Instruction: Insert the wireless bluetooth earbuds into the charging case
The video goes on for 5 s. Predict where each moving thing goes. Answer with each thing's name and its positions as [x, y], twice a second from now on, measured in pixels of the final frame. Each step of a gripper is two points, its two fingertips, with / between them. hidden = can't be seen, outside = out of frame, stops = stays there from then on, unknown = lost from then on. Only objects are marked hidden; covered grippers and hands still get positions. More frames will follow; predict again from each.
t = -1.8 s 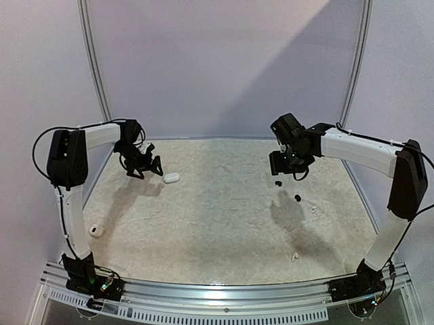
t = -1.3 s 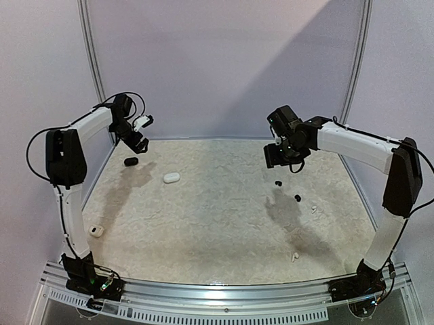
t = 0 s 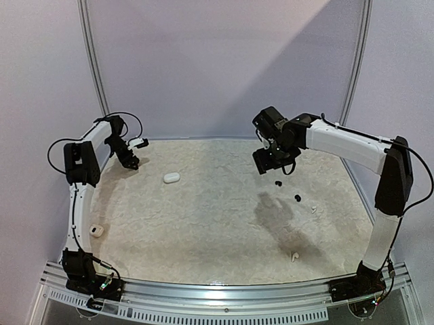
black charging case: [132, 161] [133, 159] [135, 156] [149, 134] [174, 147] [181, 160] [188, 159] [198, 154] [211, 139] [215, 106] [207, 105]
robot's left gripper: [132, 160]/[136, 169] [133, 164]/[136, 169] [134, 161]/[137, 166] [148, 119]/[149, 128] [180, 159]/[178, 174] [185, 156]/[186, 171] [188, 153]/[191, 167] [189, 153]/[191, 169] [177, 137]/[183, 160] [185, 131]/[184, 152] [180, 129]/[181, 149]
robot's right gripper: [259, 168]/[278, 162] [259, 169]/[278, 162] [257, 166]/[276, 160] [251, 133]/[270, 132] [239, 143]/[253, 143] [210, 152]/[222, 151] [191, 159]/[200, 160] [190, 162]/[193, 162] [218, 143]/[220, 139] [225, 109]/[226, 104] [210, 115]/[211, 110]

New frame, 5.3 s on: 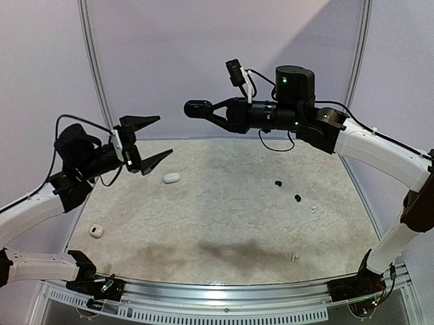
black charging case: [198, 109] [189, 129] [182, 139] [180, 144] [176, 155] [176, 171] [176, 177] [177, 167] [181, 143] [185, 114] [185, 113]
robot's left gripper: [160, 118]/[172, 150] [164, 126]/[177, 144] [173, 131]/[179, 141] [175, 135]/[178, 141] [169, 149]/[171, 159] [173, 177]/[172, 186] [173, 177]/[172, 186] [171, 162]/[167, 192] [170, 149]/[168, 169] [165, 127]/[175, 157] [180, 120]/[188, 140]
robot's right gripper: [202, 114]/[205, 113] [191, 135]/[195, 135] [184, 144]/[187, 145] [182, 144]/[187, 146] [196, 131]/[212, 128] [190, 186]/[194, 155] [181, 187]/[182, 173] [180, 177]/[182, 169] [184, 151]/[186, 143] [187, 130]/[191, 124] [188, 114]/[194, 115]

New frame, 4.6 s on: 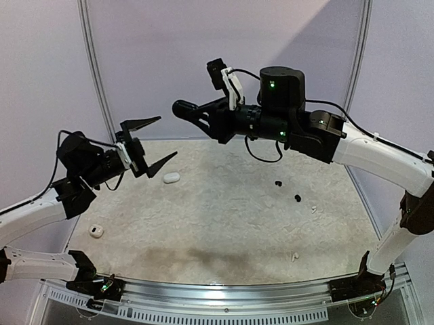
black charging case: [186, 110] [184, 114] [183, 114] [177, 117] [167, 119] [169, 125] [168, 123] [171, 131] [181, 146] [187, 150] [187, 159]
robot's left gripper: [161, 118]/[177, 152] [180, 115]/[188, 132] [181, 105]/[185, 114] [178, 109]/[181, 115] [170, 117]/[173, 128] [178, 130]/[176, 137] [177, 129]/[175, 136] [177, 129]/[175, 137] [177, 142]/[173, 174] [179, 154]/[176, 177] [186, 158]/[185, 167]
robot's right gripper: [189, 116]/[194, 113] [186, 116]/[193, 117] [183, 118]/[189, 119] [177, 120]/[189, 122] [202, 116]/[217, 100] [181, 137]/[188, 119] [171, 127]/[176, 116] [169, 123]/[171, 117] [185, 144]/[188, 138] [183, 154]/[185, 147] [183, 157]/[185, 150]

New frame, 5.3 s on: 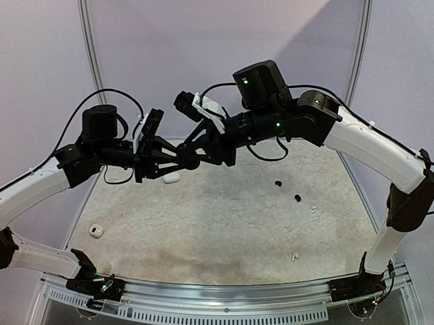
black charging case: [188, 156] [181, 127] [176, 114] [173, 110] [178, 127] [195, 123] [193, 153] [192, 154] [189, 152] stops
robot's left gripper: [187, 157]/[186, 164] [182, 129]/[181, 134] [177, 117]/[176, 121] [175, 114]/[174, 119] [176, 117]/[175, 140] [177, 145]/[174, 167] [184, 153]/[181, 168] [188, 150]/[186, 163] [190, 149]/[188, 163] stops
robot's right gripper: [182, 157]/[185, 146] [200, 138]/[209, 123] [185, 128]/[192, 121] [180, 119]/[183, 116] [185, 135]/[188, 131] [207, 132]/[208, 124] [203, 160]/[203, 152] [202, 159]/[203, 151] [199, 158]/[200, 150] [198, 156]/[199, 147] [195, 156]/[197, 144]

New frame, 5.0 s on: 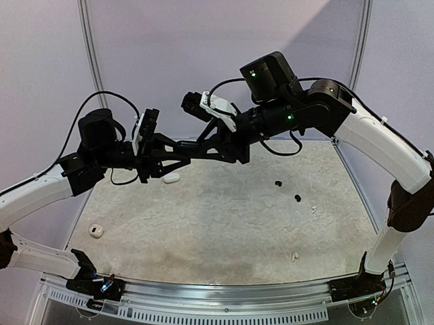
black charging case: [189, 150] [187, 150] [188, 156] [192, 160] [196, 169] [195, 170] [196, 171] [196, 171] [196, 171] [197, 176] [201, 181]
black earbud: [298, 198] [298, 198] [298, 198] [298, 198] [298, 198] [298, 198] [298, 198] [298, 198] [296, 197] [288, 183] [241, 163]
robot's left gripper: [191, 152]/[190, 160] [189, 153]/[188, 162] [188, 160]/[187, 169] [192, 167]/[191, 174] [196, 176]/[196, 181] [194, 176]/[195, 182] [195, 177]/[196, 183] [195, 178]/[196, 183] [195, 178]/[196, 183] [196, 181]/[196, 188] [201, 186]/[200, 194]
robot's right gripper: [196, 156]/[198, 144] [192, 155]/[195, 142] [190, 151]/[193, 139] [193, 147]/[198, 134] [232, 110]/[242, 108] [298, 173]/[305, 173] [301, 191]/[307, 190] [299, 196]/[304, 196] [296, 198]/[298, 198] [291, 188]/[292, 187] [245, 150]/[245, 149]

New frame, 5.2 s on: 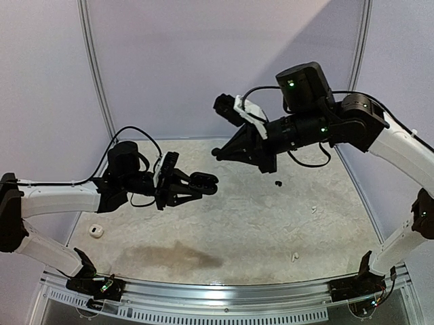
black charging case: [203, 183] [203, 183] [204, 182] [204, 179] [204, 179] [205, 176] [204, 175] [202, 174] stops
black earbud: [216, 152] [211, 179] hidden hidden hidden [211, 177] [210, 176] [208, 176] stops
robot's left gripper: [203, 188]/[201, 196] [203, 188]/[202, 196] [203, 185]/[203, 193] [203, 183]/[203, 191] [203, 183]/[203, 191] [203, 181]/[203, 188] [203, 181]/[203, 187] [200, 180]/[200, 186] stops
robot's right gripper: [221, 156]/[222, 154] [216, 184]/[216, 183] [214, 185]/[214, 184] [214, 182]/[214, 180] [213, 185]/[213, 176] [206, 146]/[209, 135] [255, 109]/[266, 104] [281, 171]/[286, 170] [281, 179]/[285, 177] [278, 182]/[282, 180] [277, 183]/[279, 183]

